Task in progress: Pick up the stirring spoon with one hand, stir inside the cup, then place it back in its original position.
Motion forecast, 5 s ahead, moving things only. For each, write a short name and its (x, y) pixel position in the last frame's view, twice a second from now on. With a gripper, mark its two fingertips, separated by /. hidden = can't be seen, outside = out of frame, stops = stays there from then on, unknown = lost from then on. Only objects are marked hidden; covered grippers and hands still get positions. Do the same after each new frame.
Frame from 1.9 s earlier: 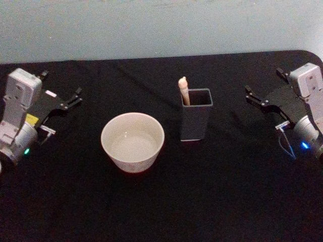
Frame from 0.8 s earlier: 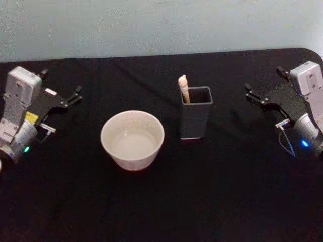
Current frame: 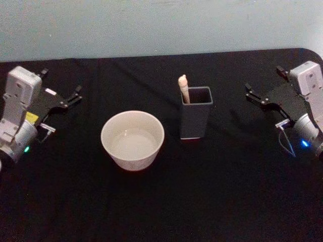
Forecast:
robot's right gripper: (248, 85)/(278, 68) (242, 76)/(272, 58) (215, 76)/(243, 55) (195, 92)/(219, 68) (182, 94)/(204, 70) (173, 88)/(196, 67) (172, 88)/(195, 68) (171, 88)/(194, 69) (169, 91)/(191, 72) (169, 94)/(191, 74) (170, 92)/(190, 75)

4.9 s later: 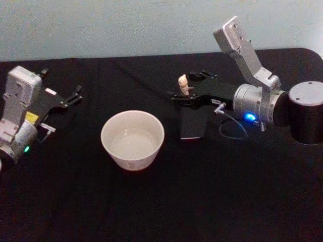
metal spoon with cream handle: (187, 103) (188, 103) (188, 99) (192, 87) (195, 75) (194, 64) (177, 59) (157, 72) (138, 96) (135, 109) (130, 118)
robot's right gripper: (169, 93)/(191, 74) (173, 89)/(186, 77) (178, 85)/(183, 81) (180, 81)/(185, 76) (189, 58)/(194, 54) (194, 35)/(200, 31) (180, 25)/(186, 21) (148, 45)/(153, 40) (133, 75)/(139, 70) (130, 95)/(135, 90) (123, 101)/(128, 96)

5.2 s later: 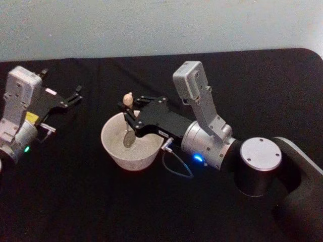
metal spoon with cream handle: (128, 120) (135, 116) (142, 118) (141, 127) (130, 132) (128, 124) (137, 115) (145, 117) (141, 127) (131, 129) (132, 117)
robot's right gripper: (121, 103)/(127, 98) (128, 98)/(133, 93) (137, 99)/(142, 94) (136, 109)/(141, 104) (121, 115)/(126, 109) (120, 103)/(125, 98) (131, 94)/(137, 90) (141, 97)/(146, 92) (135, 111)/(141, 105) (121, 114)/(126, 109) (116, 100)/(122, 95)

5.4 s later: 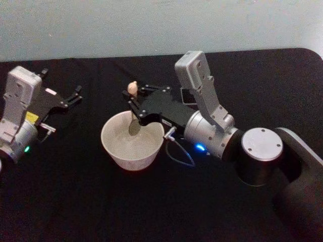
metal spoon with cream handle: (133, 108) (145, 113) (145, 128) (134, 133) (127, 124) (134, 116) (138, 109) (160, 90) (186, 67) (200, 65) (195, 92)
robot's right gripper: (127, 91)/(132, 86) (140, 93)/(145, 88) (140, 111)/(145, 106) (126, 116)/(131, 110) (117, 105)/(122, 100) (126, 95)/(132, 90) (131, 94)/(137, 89) (149, 62)/(155, 57) (189, 35)/(196, 30) (198, 43)/(205, 39) (192, 72)/(199, 68)

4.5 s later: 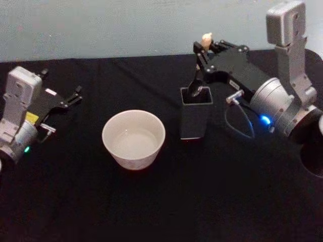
metal spoon with cream handle: (200, 65) (195, 92) (193, 106) (191, 106) (190, 105) stops
robot's right gripper: (198, 43)/(205, 39) (192, 72)/(199, 68) (191, 87)/(197, 83) (189, 87)/(198, 81) (182, 90)/(205, 77) (178, 80)/(208, 63) (219, 38)/(253, 28) (221, 78)/(251, 68) (220, 82)/(250, 72) stops

